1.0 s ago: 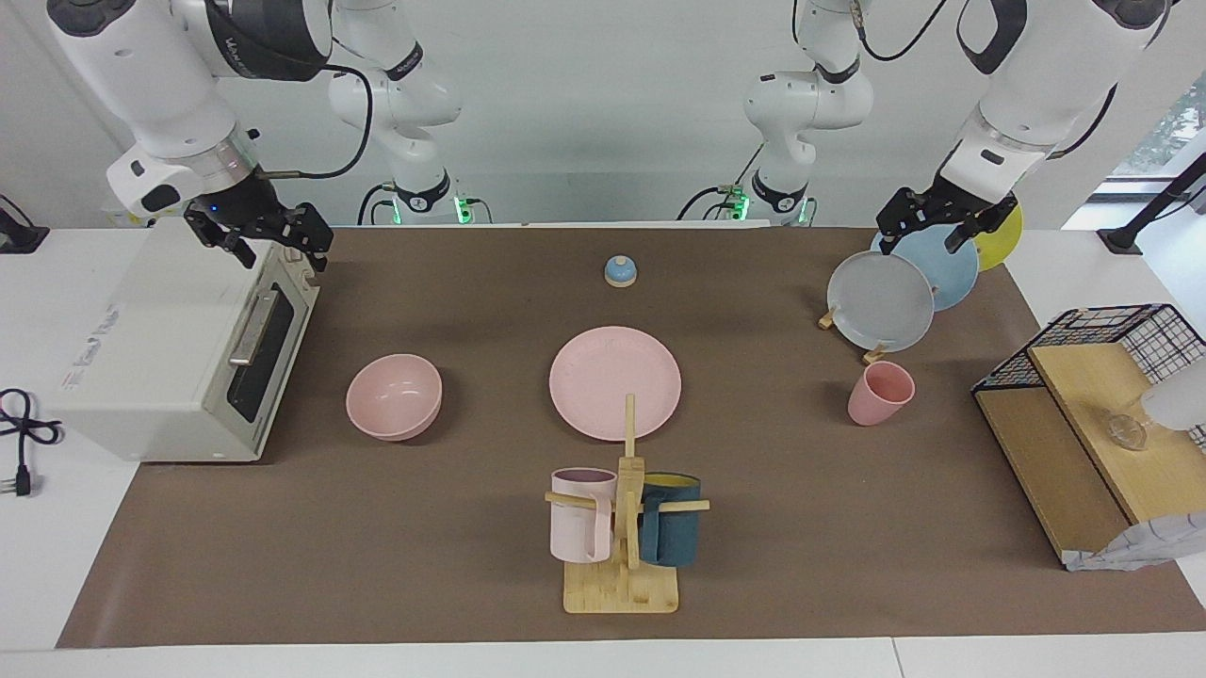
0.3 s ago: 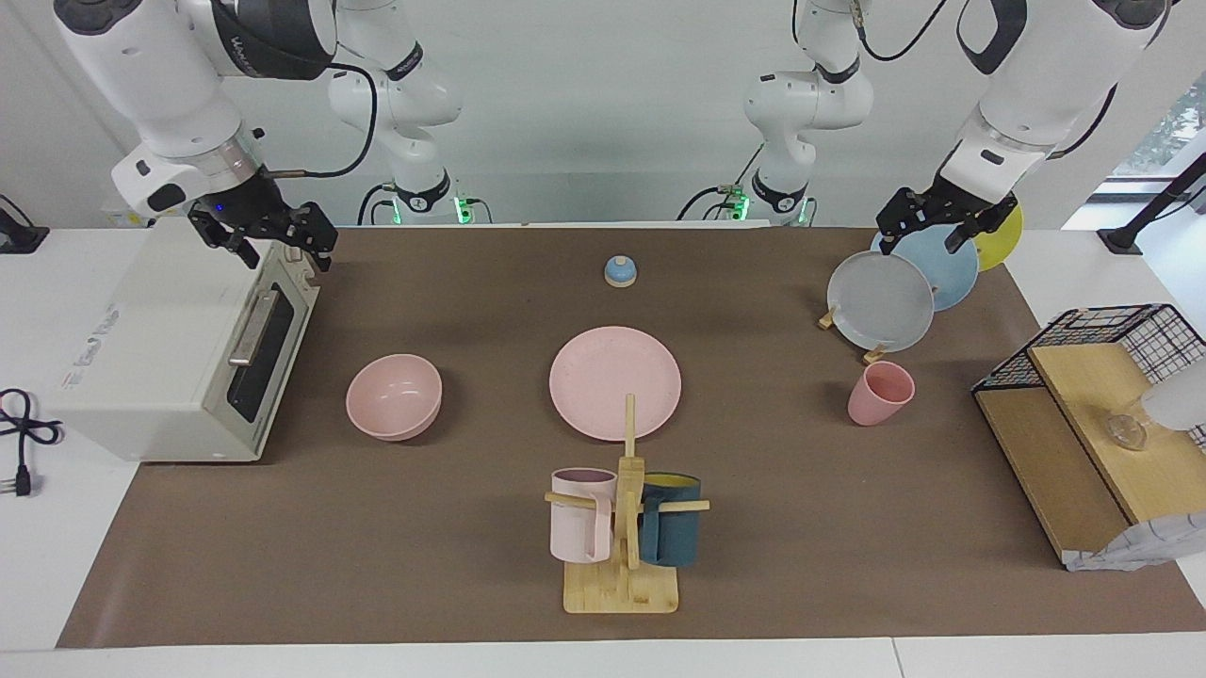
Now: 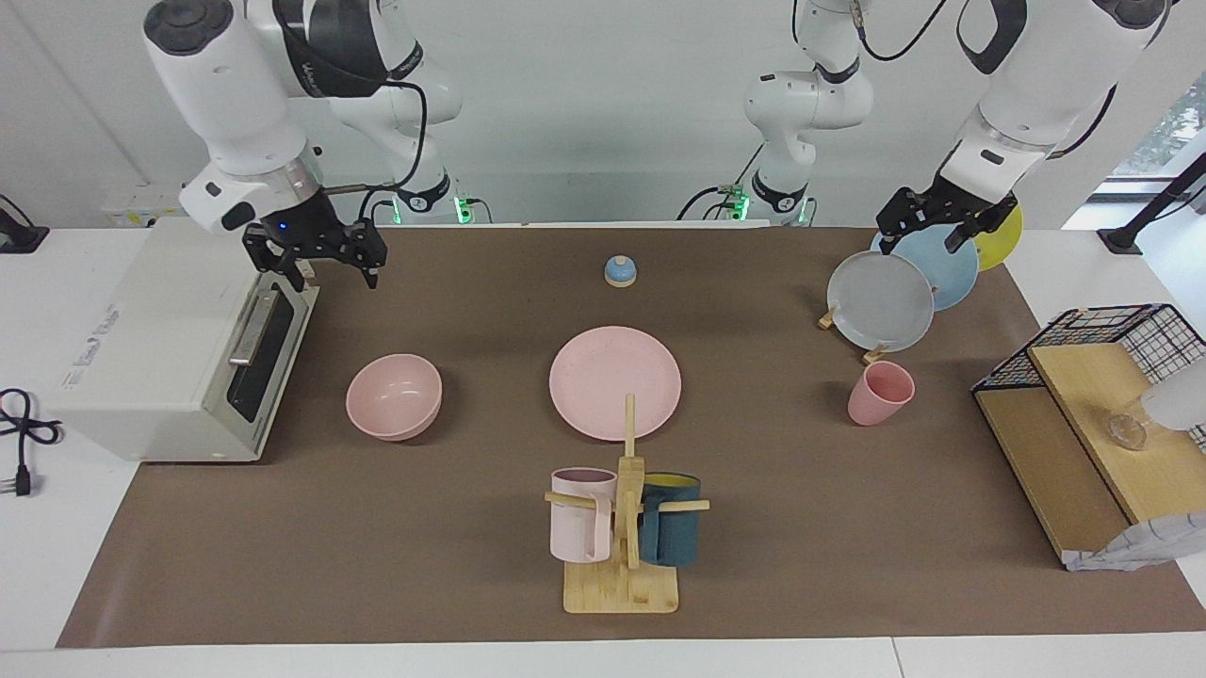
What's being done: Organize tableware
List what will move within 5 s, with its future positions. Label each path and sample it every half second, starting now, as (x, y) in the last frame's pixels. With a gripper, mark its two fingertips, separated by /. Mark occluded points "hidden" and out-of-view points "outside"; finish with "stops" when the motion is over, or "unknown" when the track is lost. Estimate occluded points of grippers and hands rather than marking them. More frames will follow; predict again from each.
pink bowl: (394, 397) (394, 397) (396, 397) (392, 400) (401, 399) (440, 390) (555, 370) (599, 373) (607, 371) stops
robot's left gripper: (888, 250)/(949, 248) (888, 250)/(949, 248) (888, 250)/(949, 248) (888, 250)/(949, 248) (887, 250)/(948, 248) (891, 256)/(951, 253) (869, 369)/(924, 365) (855, 396)/(907, 392) (848, 397)/(892, 393) (866, 398)/(868, 397) (882, 378)/(884, 378)
robot's right gripper: (303, 288)/(371, 285) (430, 396)/(487, 389) (436, 407)/(490, 400) (430, 404)/(473, 400) (434, 402)/(451, 400) (469, 390)/(471, 390) (608, 366)/(611, 366) (637, 378)/(639, 378) (647, 373)/(649, 373) (646, 372)/(651, 371) (634, 374)/(657, 373)

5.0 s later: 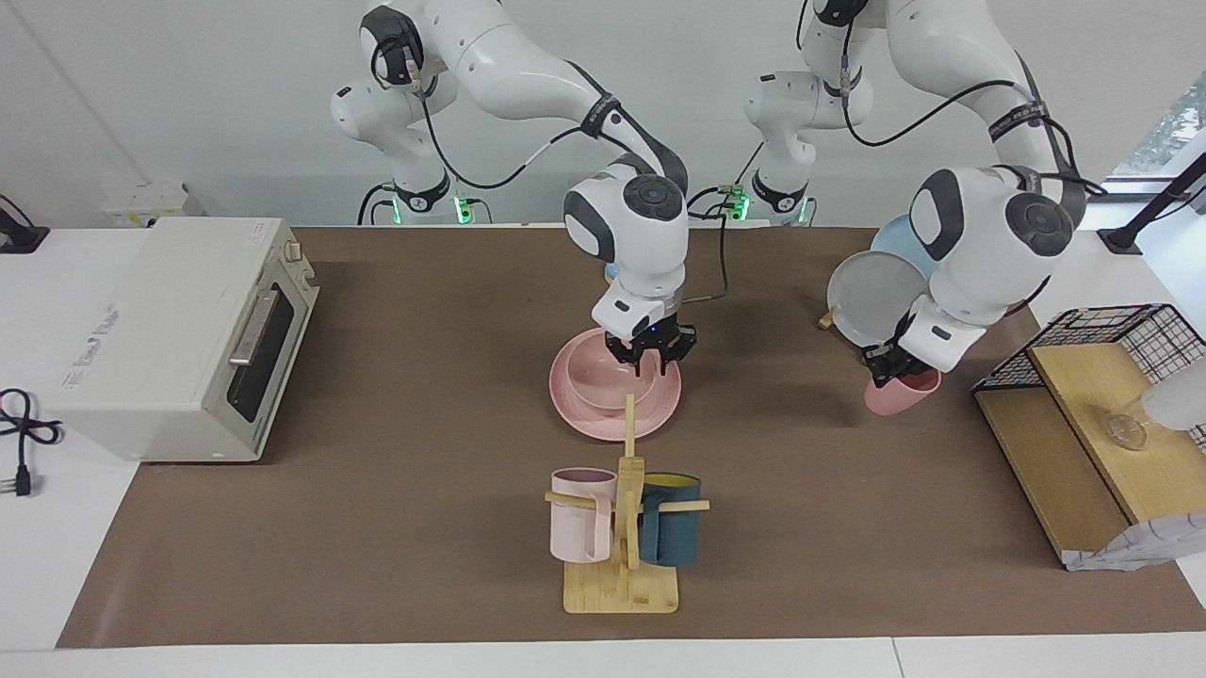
pink handleless cup: (901, 384) (839, 326) (740, 327) (637, 336) (621, 350) (615, 358) (611, 364) stops
robot's left gripper: (882, 375)/(885, 375) (812, 322)/(815, 321) (657, 313)/(660, 313) (601, 347)/(604, 347) (591, 362)/(593, 361) (589, 368)/(592, 367) (585, 371)/(597, 368) (571, 370)/(621, 357) (682, 325)/(739, 312) (871, 287)/(929, 282) (877, 276)/(935, 272)
robot's right gripper: (632, 374)/(655, 373) (496, 344)/(539, 348) (316, 297)/(384, 301) (288, 278)/(354, 277) (285, 279)/(350, 278) (272, 280)/(336, 280) (259, 280)/(322, 282) (252, 277)/(316, 279) (247, 262)/(313, 263) stops

